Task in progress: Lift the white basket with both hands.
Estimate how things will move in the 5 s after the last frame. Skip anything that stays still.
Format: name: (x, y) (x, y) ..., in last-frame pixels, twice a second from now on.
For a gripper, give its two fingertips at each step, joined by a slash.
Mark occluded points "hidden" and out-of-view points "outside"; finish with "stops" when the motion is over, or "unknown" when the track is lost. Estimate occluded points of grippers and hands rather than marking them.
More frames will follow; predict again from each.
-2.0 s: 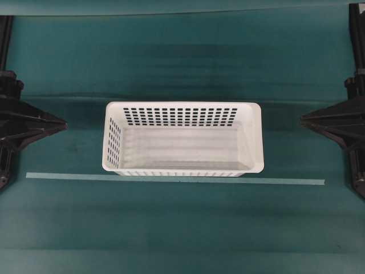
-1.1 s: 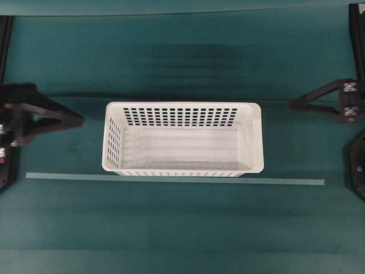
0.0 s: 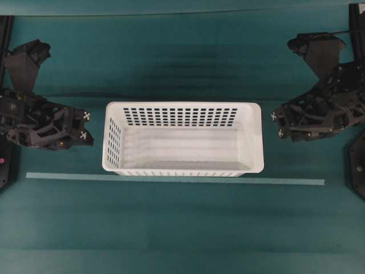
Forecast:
white plastic basket: (183, 139) (183, 139) (183, 139) (183, 139) (183, 139) (183, 139) (183, 139) (183, 139) (183, 138) (185, 127) (186, 106)
robot's left gripper: (96, 140)/(99, 140) (85, 141)/(116, 139) (101, 142)/(133, 139) (104, 138)/(136, 138) (112, 142)/(143, 142) (114, 143)/(145, 143) (114, 144)/(143, 145) (127, 145)/(129, 145) (127, 144)/(129, 144) (123, 132)/(125, 132) (115, 114)/(116, 114)
robot's right gripper: (290, 138)/(290, 138) (266, 139)/(288, 135) (235, 137)/(270, 133) (230, 131)/(265, 130) (223, 139)/(255, 139) (220, 141)/(252, 142) (225, 147)/(257, 146) (238, 149)/(245, 149) (238, 150)/(246, 150) (245, 140)/(252, 140) (252, 121)/(260, 122)

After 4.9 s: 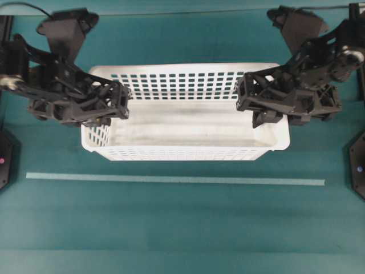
white plastic basket: (185, 111) (188, 88) (186, 65) (189, 61) (192, 57) (194, 53) (193, 79) (191, 104) (187, 119) (184, 134) (185, 145)
robot's left gripper: (117, 118)/(119, 118) (110, 96)/(112, 96) (97, 72)/(99, 72) (100, 59)/(101, 59) (99, 58)/(101, 58) (102, 61)/(103, 62) (112, 87)/(114, 87) (122, 109)/(123, 109) (123, 122)/(125, 122) (122, 134)/(123, 135) (126, 147)/(127, 147)
robot's right gripper: (249, 124)/(258, 124) (260, 104)/(269, 104) (271, 81)/(281, 82) (282, 66)/(293, 67) (281, 71)/(292, 72) (281, 77)/(291, 77) (267, 105)/(276, 105) (260, 123)/(268, 123) (250, 136)/(258, 135) (243, 148)/(251, 147) (243, 160)/(250, 160)

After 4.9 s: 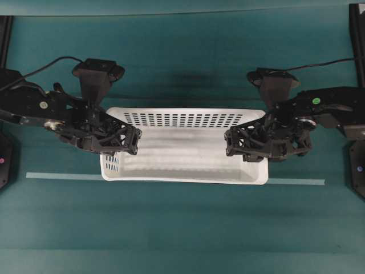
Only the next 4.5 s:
white plastic basket: (185, 146) (184, 142) (184, 140) stops
robot's left gripper: (126, 146)/(127, 147) (128, 143)/(129, 144) (127, 145)/(128, 145) (126, 144)/(134, 146) (116, 142)/(146, 149) (112, 138)/(142, 145) (102, 129)/(130, 135) (81, 113)/(95, 121) (80, 101)/(73, 138) (63, 95)/(50, 145)
robot's right gripper: (243, 160)/(251, 159) (241, 154)/(248, 154) (241, 154)/(248, 153) (238, 154)/(245, 154) (222, 150)/(256, 149) (227, 139)/(260, 139) (241, 112)/(270, 117) (260, 95)/(271, 90) (268, 118)/(267, 73) (295, 139)/(289, 82)

